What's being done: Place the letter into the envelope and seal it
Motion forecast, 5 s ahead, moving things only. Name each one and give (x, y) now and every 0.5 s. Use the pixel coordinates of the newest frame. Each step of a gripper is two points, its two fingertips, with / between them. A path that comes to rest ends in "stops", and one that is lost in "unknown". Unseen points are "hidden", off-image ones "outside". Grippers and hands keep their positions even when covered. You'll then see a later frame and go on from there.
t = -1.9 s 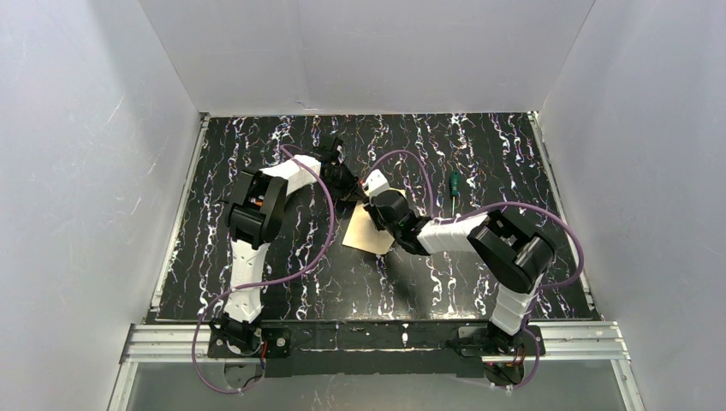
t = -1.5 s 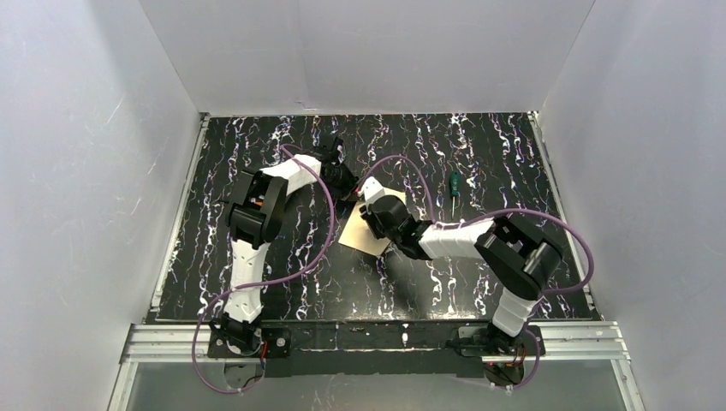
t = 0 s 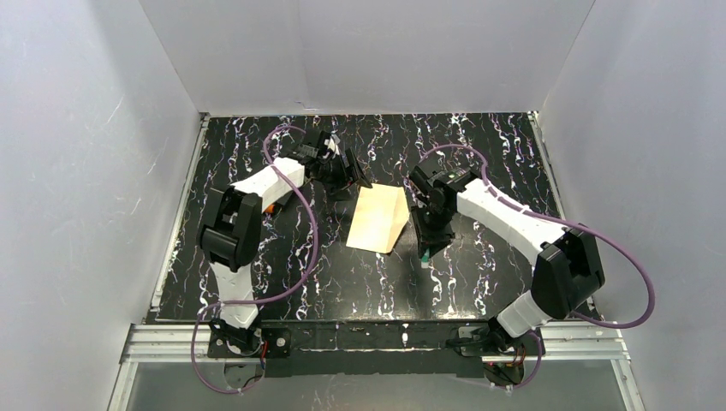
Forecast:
green and white glue stick: (425, 254) (427, 259) (429, 264) (430, 268) (424, 270) (420, 271) stops
robot's left gripper: (353, 198)/(370, 187) (336, 206)/(358, 198) (332, 212)/(356, 204) (348, 208)/(353, 206) (357, 222)/(358, 222) (356, 226)/(357, 226) (356, 226)/(356, 226) (357, 226)/(358, 226) (359, 223)/(360, 223) (378, 196)/(379, 195) (377, 202)/(378, 201)
robot's right gripper: (420, 256)/(427, 255) (435, 274)/(442, 273) (435, 271)/(446, 269) (428, 239)/(431, 239) (413, 231)/(413, 231) (391, 219)/(391, 219) (385, 210)/(388, 210) (375, 214)/(382, 213) stops

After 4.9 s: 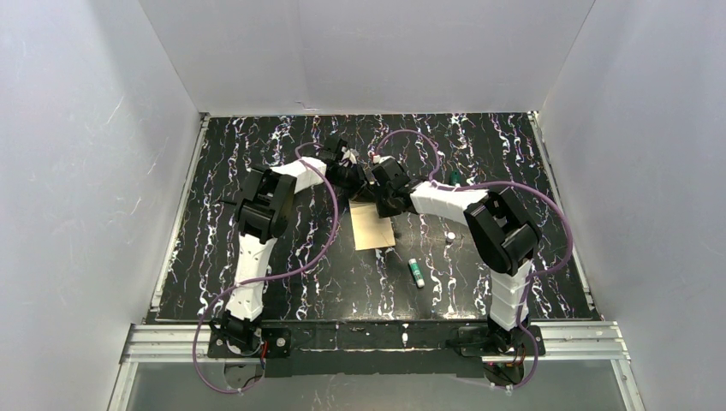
robot's left gripper: (378, 201)/(379, 201) (371, 204)/(371, 204) (370, 203)/(370, 203) (369, 203)/(369, 203) (368, 203)/(368, 203) (367, 203)/(368, 203) (367, 201)/(367, 201) (366, 199)/(367, 199) (363, 191)/(367, 186) (306, 163)/(334, 153) (282, 175)/(312, 164)
robot's right gripper: (381, 214)/(381, 214) (371, 209)/(372, 208) (364, 215)/(368, 213) (369, 226)/(371, 225) (367, 199)/(368, 198) (366, 210)/(367, 209) (373, 220)/(374, 220) (382, 227)/(382, 227) (396, 208)/(412, 205) (410, 260)/(432, 256) (412, 269)/(428, 265)

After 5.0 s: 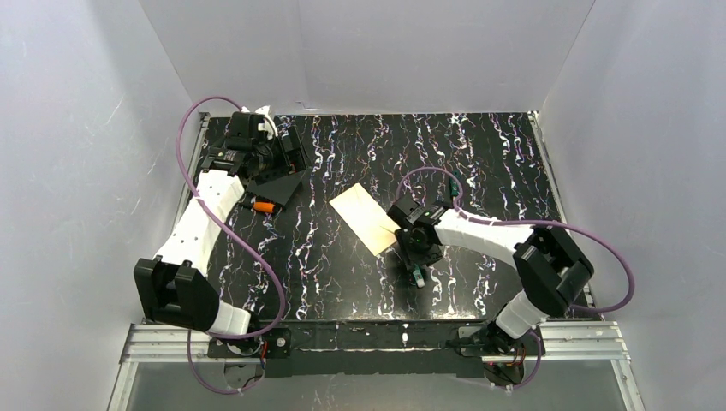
green and white glue stick: (416, 272) (417, 272) (376, 211) (347, 183) (340, 175) (339, 170) (338, 167) (336, 173) (331, 167) (326, 158) (324, 156)
robot's left gripper: (282, 175)/(311, 164) (287, 178)/(313, 166) (320, 193)/(335, 180) (335, 182)/(342, 179) (344, 183)/(346, 182) (343, 182)/(344, 183) (340, 180)/(342, 181) (342, 183)/(342, 185) (334, 158)/(337, 160) (328, 163)/(331, 164) (328, 166)/(331, 168)
robot's right gripper: (412, 269)/(426, 264) (413, 267)/(419, 265) (371, 199)/(377, 199) (341, 164)/(345, 165) (335, 167)/(339, 168) (331, 156)/(347, 161) (333, 157)/(338, 158) (329, 159)/(329, 157) (325, 148)/(340, 150) (318, 144)/(334, 149) (320, 145)/(329, 146)

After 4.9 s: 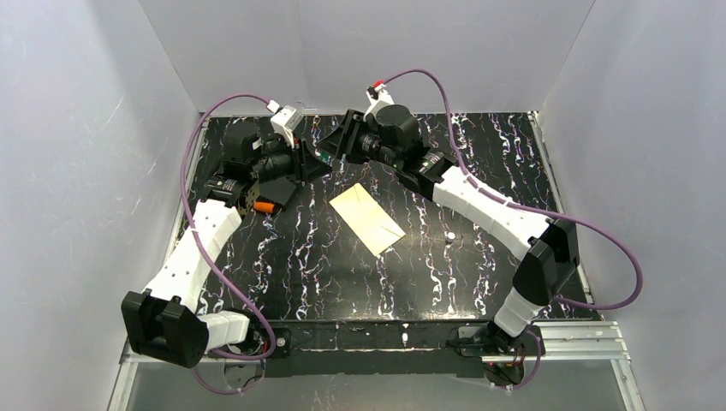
green and white glue stick: (323, 156) (326, 159) (329, 161) (331, 163) (332, 168) (332, 173) (332, 171) (333, 164) (334, 160) (334, 157) (326, 145)
robot's left gripper: (328, 165)/(331, 167) (330, 170)/(333, 172) (341, 185)/(341, 187) (337, 168)/(339, 170) (331, 168)/(334, 170) (342, 178)/(342, 181) (339, 191)/(337, 194) (342, 169)/(343, 171) (342, 164)/(346, 166) (344, 166)/(346, 166) (330, 147)/(332, 142)
robot's right gripper: (318, 144)/(330, 146) (324, 147)/(325, 147) (327, 162)/(327, 160) (322, 143)/(331, 142) (322, 144)/(325, 144) (329, 154)/(330, 152) (323, 168)/(322, 165) (326, 146)/(329, 144) (326, 151)/(329, 150) (323, 146)/(336, 147) (330, 145)/(354, 135)

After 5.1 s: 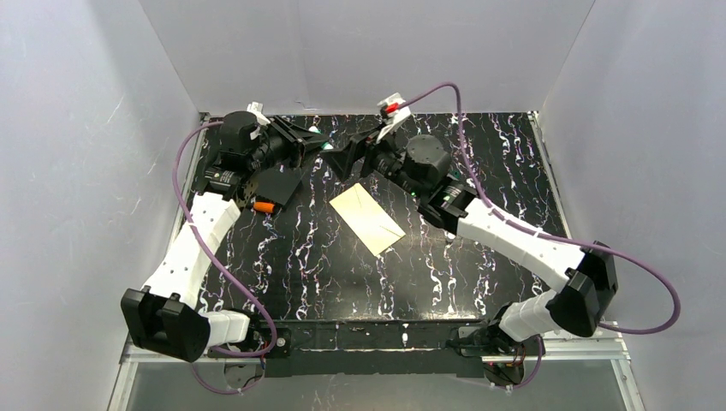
green and white glue stick: (322, 141) (323, 141) (324, 141) (324, 138) (337, 127) (339, 133) (341, 139) (343, 142) (342, 149) (327, 177) (326, 181)
robot's left gripper: (327, 143)/(329, 137) (327, 142)/(327, 136) (329, 141)/(328, 134) (330, 144)/(329, 129) (330, 141)/(333, 116) (337, 140)/(334, 127) (337, 142)/(336, 137) (338, 143)/(337, 139) (339, 144)/(339, 142) (320, 180)/(321, 177) (320, 181)/(321, 178)
robot's right gripper: (321, 151)/(347, 136) (320, 144)/(340, 133) (318, 147)/(338, 136) (325, 141)/(331, 138) (342, 131)/(347, 128) (345, 135)/(347, 132) (348, 140)/(349, 137) (347, 144)/(348, 141) (351, 143)/(366, 135) (425, 208)/(451, 210) (438, 233)/(457, 235)

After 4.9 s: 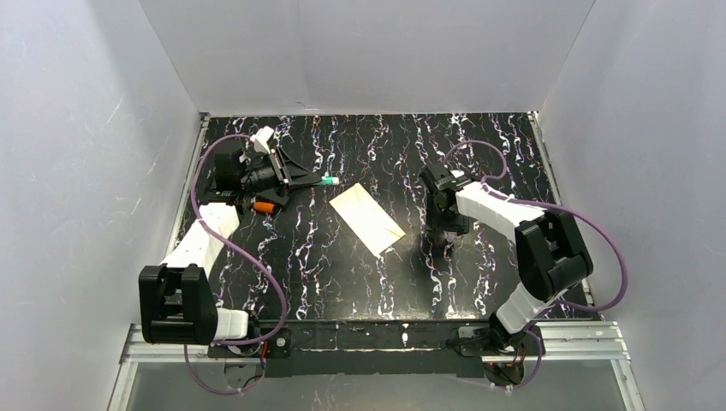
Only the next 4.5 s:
green and white glue stick: (326, 181) (326, 181) (326, 179) (326, 179) (326, 179) (329, 175) (334, 166) (339, 154) stops
small white cap: (450, 237) (449, 237) (447, 237) (446, 237) (446, 236) (416, 203) (382, 165) (364, 149) (357, 156) (357, 150)
robot's left gripper: (320, 181)/(321, 178) (320, 180)/(321, 177) (320, 180)/(321, 177) (320, 180)/(321, 177) (320, 180)/(321, 177) (321, 180)/(322, 177) (327, 162)/(328, 159) (333, 155)/(333, 151) stops
robot's right gripper: (437, 232)/(458, 233) (442, 236)/(454, 237) (445, 233)/(451, 233) (442, 234)/(452, 235) (443, 235)/(450, 236) (437, 227)/(442, 228) (382, 149)/(384, 151) (368, 147)/(369, 149) (360, 155)/(361, 157) (361, 148)/(362, 150)

